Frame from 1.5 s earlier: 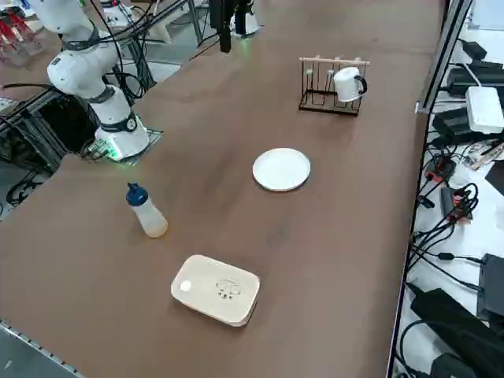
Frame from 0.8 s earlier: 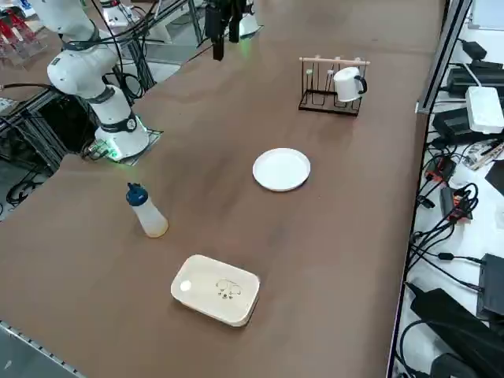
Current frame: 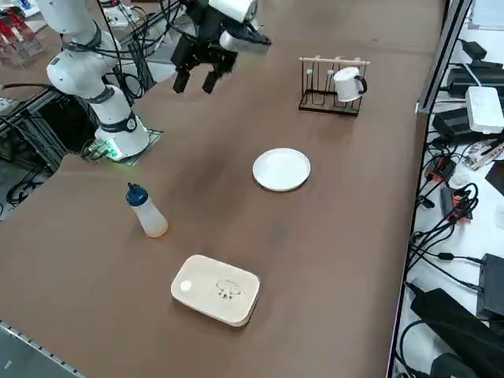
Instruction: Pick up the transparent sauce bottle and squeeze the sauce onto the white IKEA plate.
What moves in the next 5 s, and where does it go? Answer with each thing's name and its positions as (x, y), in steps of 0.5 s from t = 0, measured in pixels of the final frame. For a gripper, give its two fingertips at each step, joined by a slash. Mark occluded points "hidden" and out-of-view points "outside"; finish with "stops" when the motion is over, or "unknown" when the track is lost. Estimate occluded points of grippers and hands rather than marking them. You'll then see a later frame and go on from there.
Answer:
transparent sauce bottle with blue cap: (147, 212) (147, 212) (147, 212) (147, 212) (147, 212) (147, 212) (147, 212) (156, 207) (164, 202) (182, 190) (226, 157)
gripper: (177, 90)/(206, 91) (176, 104)/(207, 122) (169, 119)/(193, 144) (157, 148)/(174, 173) (151, 181)/(165, 202) (146, 189)/(158, 210) (142, 191)/(154, 212) (132, 197)/(143, 218) (130, 203)/(138, 217) (164, 185)/(174, 197) (207, 156)/(219, 167)

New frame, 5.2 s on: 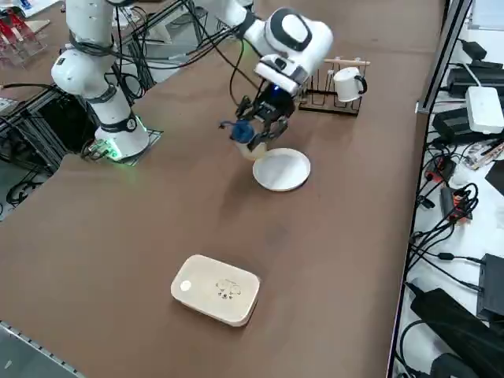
transparent sauce bottle with blue cap: (248, 141) (265, 130) (281, 120) (291, 115) (293, 116) (294, 117) (293, 118) (292, 119) (293, 122) (294, 126) (292, 131)
gripper: (232, 142)/(246, 152) (265, 134)/(280, 140) (276, 123)/(290, 128) (282, 125)/(296, 130) (284, 125)/(298, 129) (283, 122)/(297, 125) (279, 123)/(293, 126) (281, 122)/(294, 125) (284, 124)/(297, 127) (285, 127)/(299, 129) (287, 132)/(301, 133)

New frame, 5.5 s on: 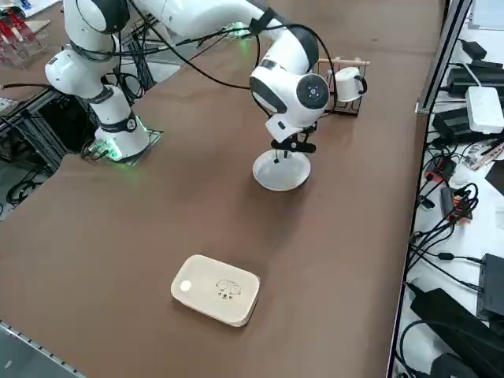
transparent sauce bottle with blue cap: (288, 135) (284, 139) (279, 142) (274, 142) (272, 140) (277, 135) (283, 131) (283, 133) (282, 137) stops
gripper: (280, 131)/(294, 133) (276, 134)/(289, 136) (270, 138)/(284, 140) (265, 138)/(278, 140) (261, 136)/(274, 138) (265, 131)/(278, 133) (277, 127)/(289, 129) (284, 126)/(298, 128) (283, 133)/(296, 136) (275, 141)/(288, 144) (274, 140)/(287, 143)

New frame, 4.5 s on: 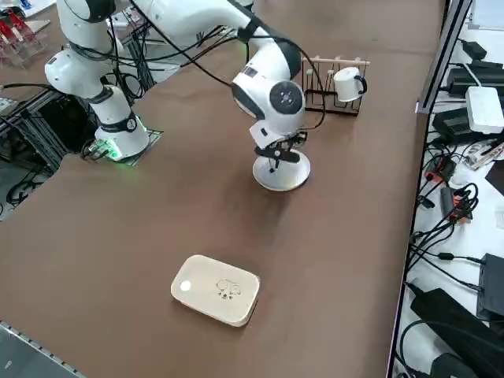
transparent sauce bottle with blue cap: (280, 141) (282, 138) (284, 135) (286, 132) (283, 130) (275, 131) (264, 134) (245, 146) (218, 167) (191, 187) (171, 200)
gripper: (275, 141)/(288, 144) (274, 140)/(287, 143) (278, 138)/(291, 141) (276, 138)/(290, 142) (271, 140)/(284, 145) (265, 139)/(279, 144) (253, 137)/(267, 145) (240, 139)/(254, 149) (213, 151)/(224, 161) (176, 183)/(183, 193) (144, 202)/(150, 212)

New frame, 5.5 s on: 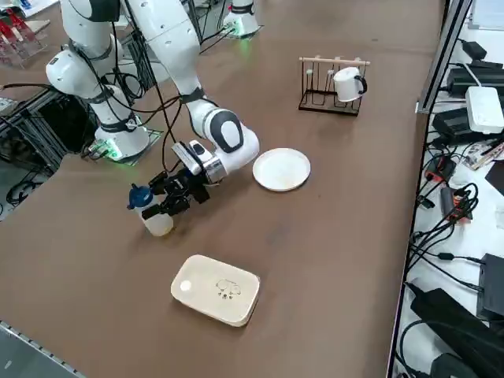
gripper: (135, 206)/(141, 217) (135, 211)/(142, 221) (134, 216)/(141, 226) (134, 213)/(144, 227) (136, 206)/(150, 226) (141, 201)/(155, 221) (151, 194)/(165, 214) (194, 167)/(210, 188) (227, 141)/(251, 162) (245, 128)/(273, 138) (255, 111)/(284, 105)

